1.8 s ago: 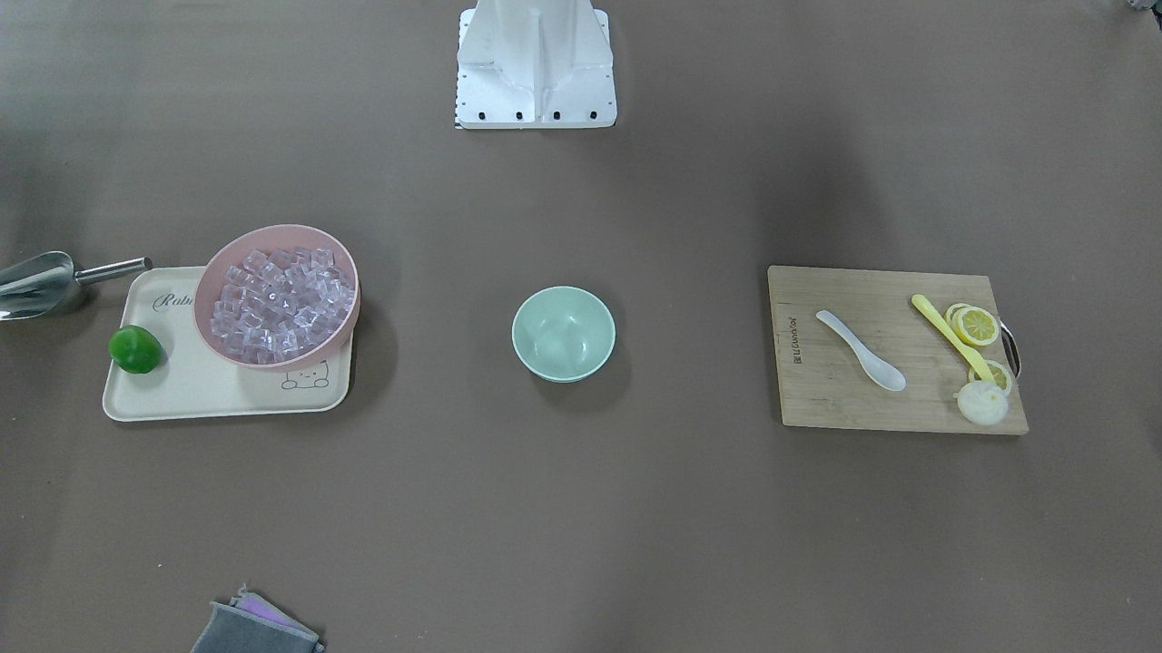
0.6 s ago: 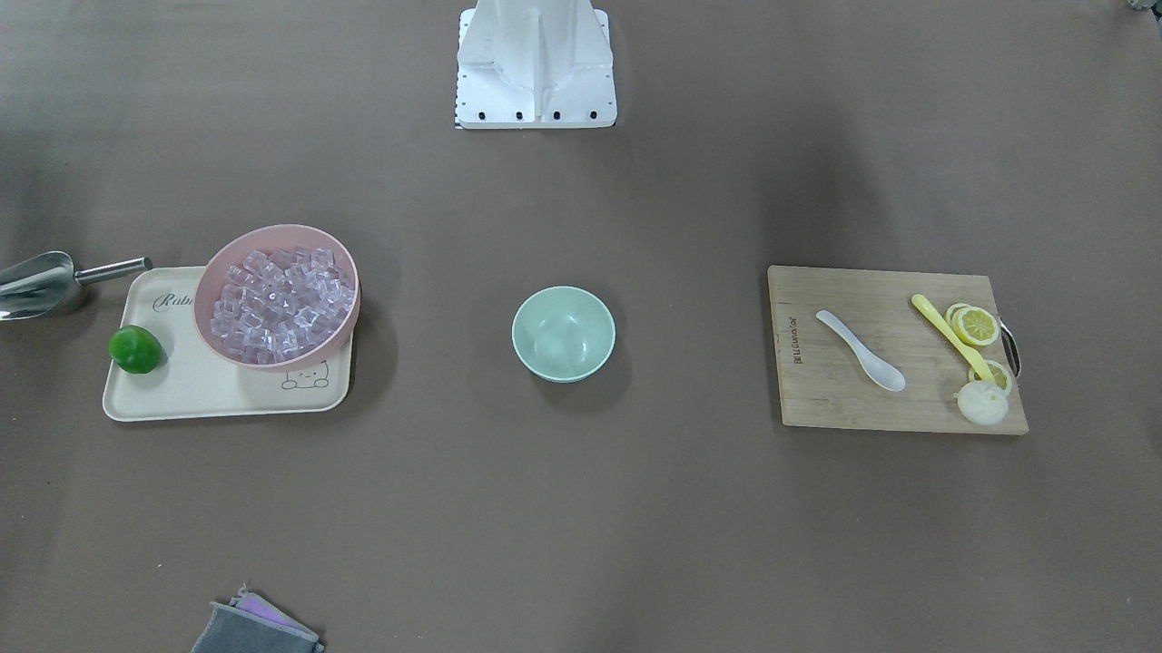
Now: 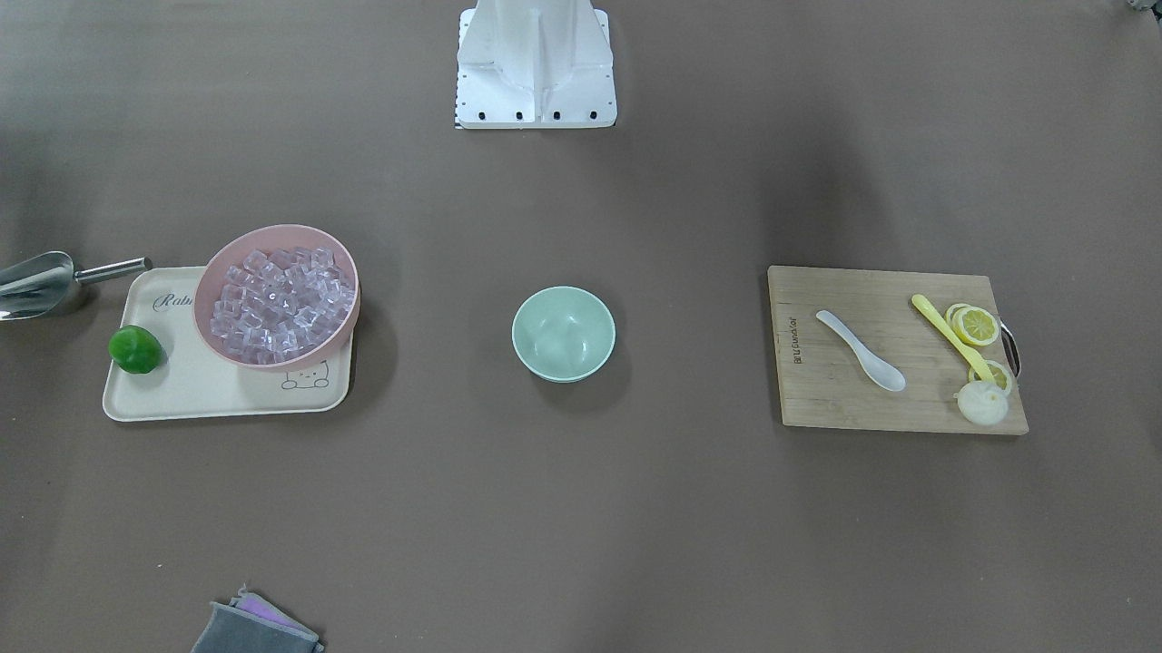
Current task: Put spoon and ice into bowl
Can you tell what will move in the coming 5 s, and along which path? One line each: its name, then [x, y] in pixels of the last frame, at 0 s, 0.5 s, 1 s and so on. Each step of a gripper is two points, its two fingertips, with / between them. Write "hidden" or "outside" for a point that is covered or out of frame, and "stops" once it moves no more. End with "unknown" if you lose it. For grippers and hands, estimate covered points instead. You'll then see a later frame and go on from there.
robot's left gripper: outside outside outside outside [1149, 288]/[1084, 293] [1023, 318]/[962, 334] [922, 320]/[869, 344] [882, 329]/[838, 351] [873, 339]/[836, 358] stops

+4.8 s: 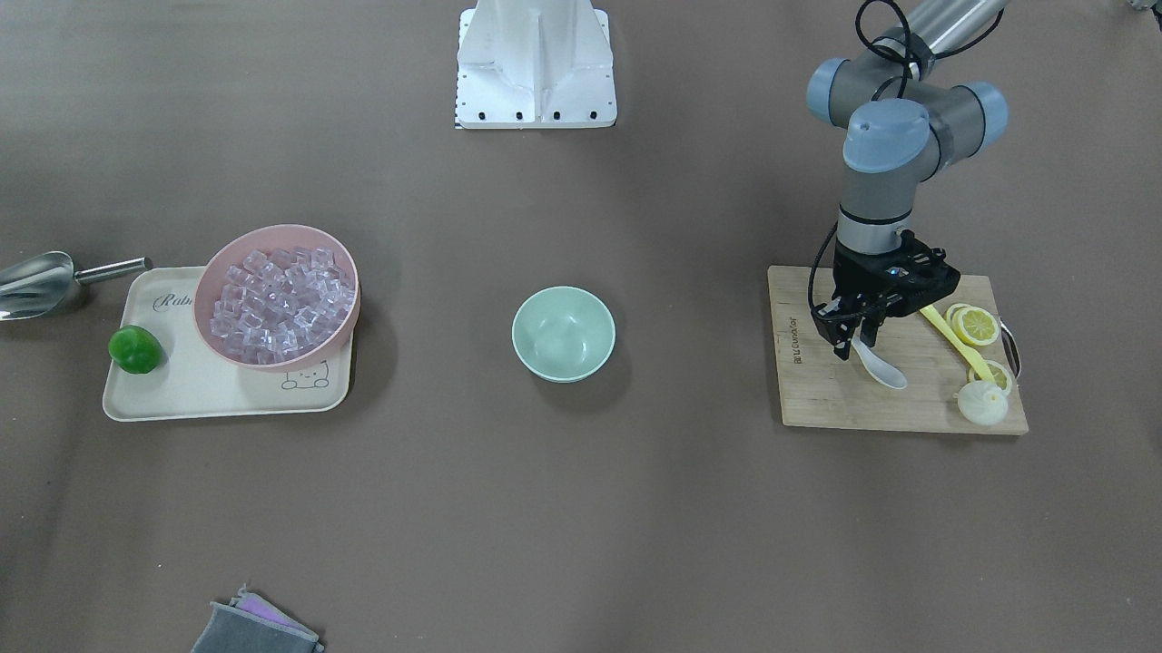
robot's right gripper: outside outside outside outside outside [95, 313]/[19, 318] [268, 289]/[196, 293] [319, 274]/[252, 274] [327, 269]/[268, 254] [339, 260]/[282, 243] [340, 257]/[285, 238]

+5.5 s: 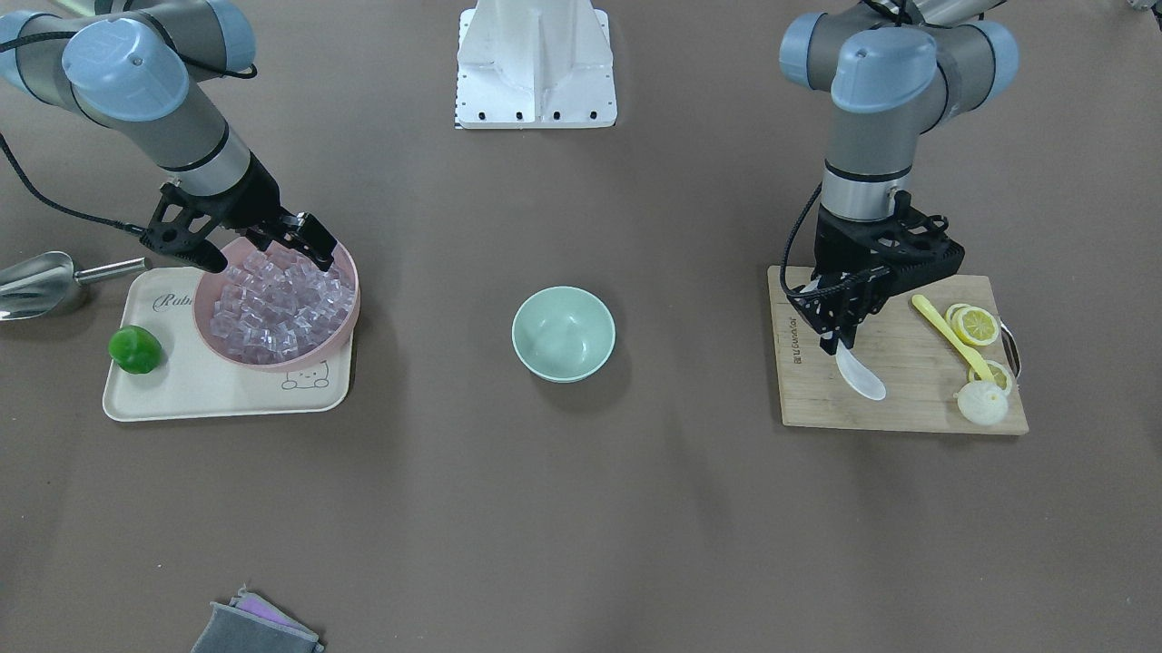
white ceramic spoon: [852, 363] [852, 363] [853, 364] [855, 365] [842, 361] [824, 356] [687, 319] [584, 308] [563, 324] stops
clear ice cube: [321, 267] [321, 267] [326, 267] [330, 268] [317, 265] [303, 261] [311, 263] [325, 264] [378, 269] [455, 280] [533, 290]
robot's left gripper: [843, 346]/[830, 350] [844, 346]/[831, 351] [846, 347]/[833, 351] [845, 347]/[832, 351] [842, 342]/[828, 347] [822, 338]/[808, 342] [657, 292]/[643, 294] [579, 276]/[565, 278] [594, 290]/[554, 294] [793, 321]/[724, 320] [893, 329]/[820, 327]
robot's right gripper: [325, 271]/[270, 249] [333, 275]/[285, 252] [341, 270]/[301, 249] [336, 269]/[301, 250] [327, 265]/[312, 257] [307, 260]/[294, 252] [311, 267]/[296, 261] [334, 276]/[319, 271] [389, 266]/[372, 263] [500, 279]/[483, 279] [555, 313]/[538, 314]

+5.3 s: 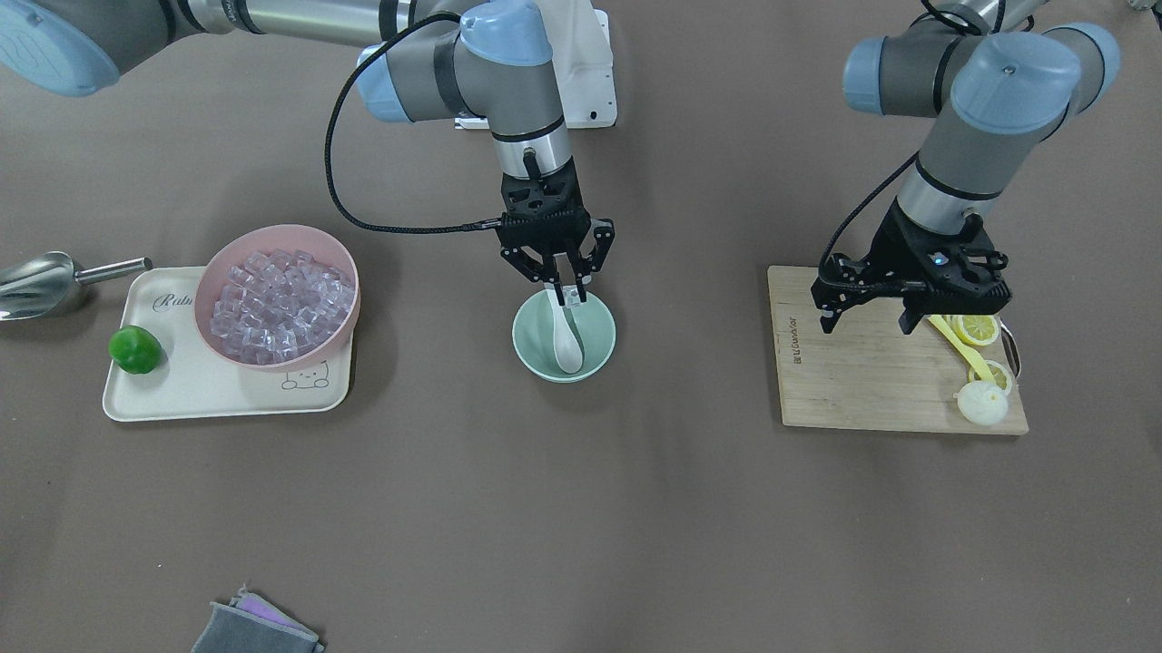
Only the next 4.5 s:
clear ice cube: [572, 296] [574, 328] [576, 359] stops
robot's left gripper: [899, 329]/[827, 328] [912, 330]/[840, 331] [931, 338]/[857, 339] [1000, 328]/[925, 334] outside/[1087, 299] outside outside outside outside outside
robot's right gripper: [574, 314]/[557, 316] [583, 312]/[529, 319] [418, 283]/[340, 288] [99, 266]/[5, 278] outside outside stops

